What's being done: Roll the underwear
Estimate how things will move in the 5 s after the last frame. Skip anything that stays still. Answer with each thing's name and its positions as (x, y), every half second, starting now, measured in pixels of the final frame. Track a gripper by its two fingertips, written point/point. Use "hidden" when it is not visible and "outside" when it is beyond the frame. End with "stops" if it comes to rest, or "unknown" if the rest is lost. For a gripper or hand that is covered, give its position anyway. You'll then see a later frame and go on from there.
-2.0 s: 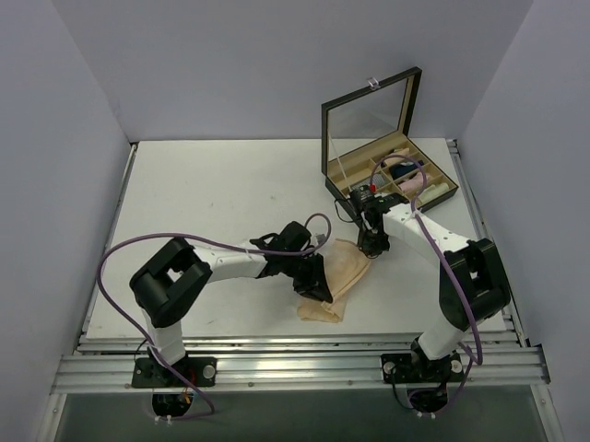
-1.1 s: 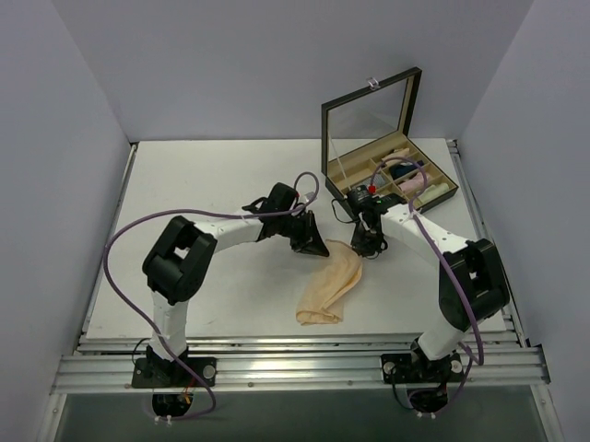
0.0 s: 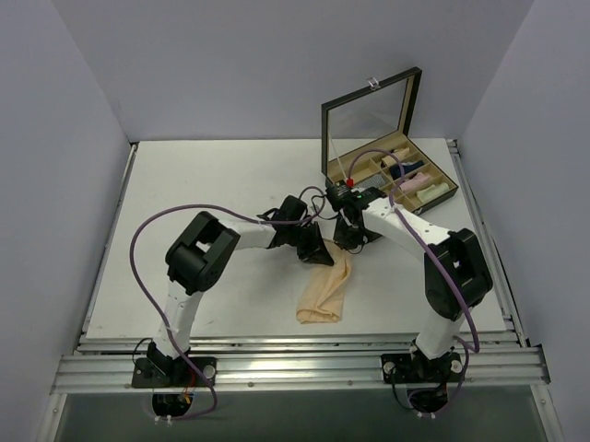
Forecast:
robot's left gripper: (333, 262)/(333, 262) (328, 249)/(328, 249) (328, 252)/(328, 252) (330, 251)/(330, 251) (329, 251)/(329, 251) (312, 254)/(317, 252) (301, 257)/(308, 254) (286, 258)/(293, 254) (290, 256)/(296, 252) (296, 252)/(296, 252) (297, 252)/(297, 252)
robot's right gripper: (343, 248)/(346, 248) (343, 247)/(346, 248) (340, 245)/(343, 246) (328, 245)/(330, 245) (326, 244)/(328, 244) (316, 243)/(324, 244) (310, 243)/(316, 244) (310, 245)/(313, 245) (310, 246)/(313, 246) (307, 246)/(309, 247) (300, 249)/(303, 250)

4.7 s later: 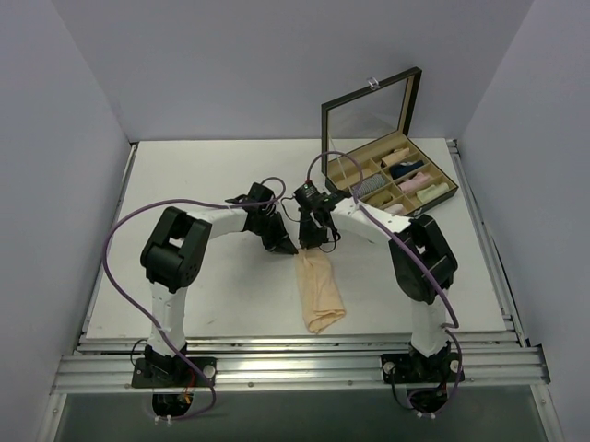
robot's left gripper: (297, 252)/(297, 252) (297, 252)/(297, 252) (296, 253)/(297, 253) (288, 253)/(293, 250) (292, 245)/(298, 241) (302, 244)/(307, 240) (301, 248)/(305, 245) (301, 253)/(301, 253) (299, 255)/(299, 255) (299, 256)/(299, 256) (289, 260)/(293, 257)
robot's right gripper: (303, 247)/(306, 247) (297, 248)/(304, 249) (299, 248)/(303, 248) (301, 240)/(306, 241) (310, 240)/(316, 241) (314, 242)/(320, 243) (310, 248)/(317, 248) (314, 247)/(317, 247) (308, 251)/(311, 251) (300, 256)/(302, 256) (298, 260)/(301, 260)

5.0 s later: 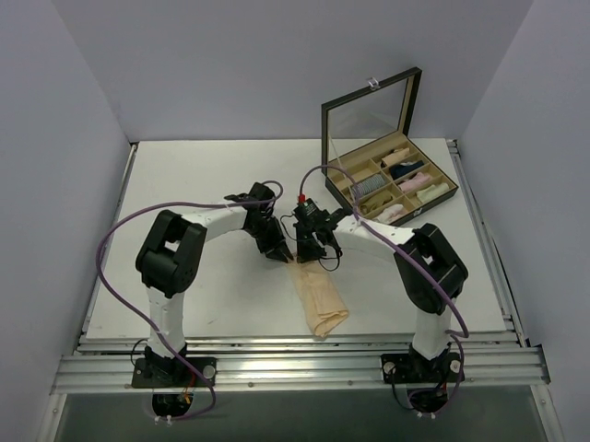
robot's left gripper: (287, 260)/(292, 258) (280, 263)/(284, 261) (285, 263)/(288, 260) (289, 259)/(289, 259) (290, 257)/(290, 257) (290, 257)/(290, 257) (290, 256)/(290, 256) (290, 256)/(290, 256) (285, 257)/(288, 254) (285, 249)/(289, 245) (292, 250)/(296, 247)

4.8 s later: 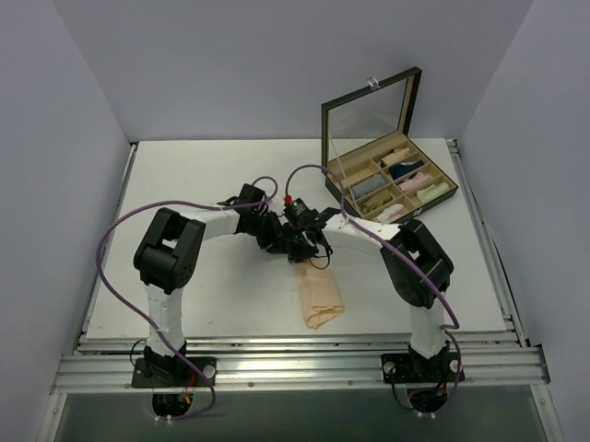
beige underwear: (319, 289) (320, 288) (320, 288) (321, 287) (321, 287) (321, 286) (321, 286) (321, 286) (320, 287) (314, 288) (306, 289)
robot's right gripper: (291, 259)/(297, 258) (293, 259)/(300, 258) (302, 251)/(310, 250) (308, 277)/(317, 275) (309, 293)/(317, 291) (317, 296)/(320, 295) (314, 297)/(321, 295) (311, 298)/(318, 296) (315, 298)/(318, 298) (303, 305)/(305, 304) (290, 311)/(294, 309)

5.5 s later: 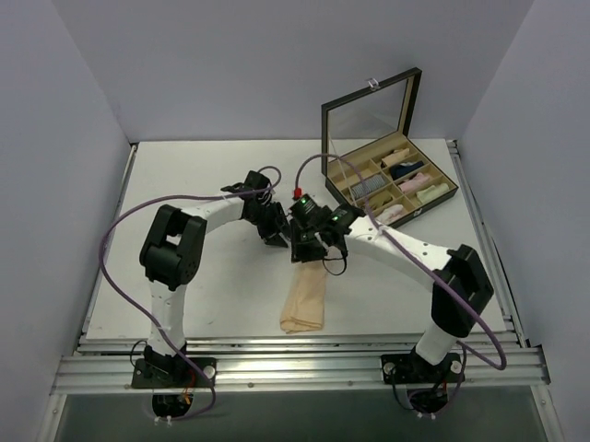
beige underwear: (306, 289) (306, 289) (305, 285) (299, 278) (293, 275) (290, 275) (286, 271) (279, 267) (276, 265) (276, 265) (272, 262)
robot's left gripper: (288, 245)/(296, 239) (273, 262)/(281, 257) (303, 283)/(312, 280) (298, 297)/(306, 293) (258, 291)/(267, 286) (277, 272)/(286, 267) (270, 284)/(279, 278) (256, 275)/(265, 270) (261, 253)/(270, 248) (254, 268)/(263, 262) (254, 255)/(264, 250)
robot's right gripper: (293, 261)/(301, 260) (317, 255)/(324, 255) (308, 256)/(314, 256) (306, 252)/(312, 252) (310, 254)/(316, 254) (318, 241)/(326, 241) (317, 243)/(325, 241) (325, 245)/(327, 245) (319, 244)/(321, 244) (312, 254)/(314, 254) (313, 246)/(319, 244)

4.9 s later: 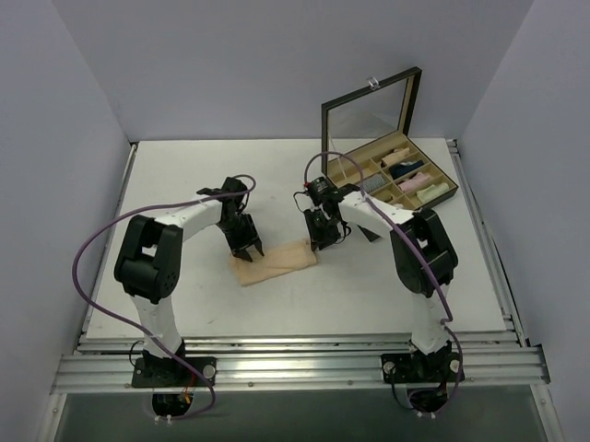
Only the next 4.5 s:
robot's left gripper: (252, 260)/(262, 255) (250, 257)/(260, 251) (249, 266)/(258, 261) (245, 238)/(254, 233) (243, 269)/(251, 263) (244, 268)/(252, 262) (241, 263)/(249, 257) (249, 258)/(256, 252) (248, 257)/(256, 251) (239, 242)/(248, 236)
robot's right gripper: (313, 249)/(320, 248) (297, 222)/(303, 221) (310, 259)/(315, 258) (299, 273)/(304, 272) (269, 288)/(273, 286) (298, 285)/(301, 284) (287, 277)/(292, 276) (284, 304)/(288, 304) (287, 298)/(291, 297) (302, 244)/(308, 244)

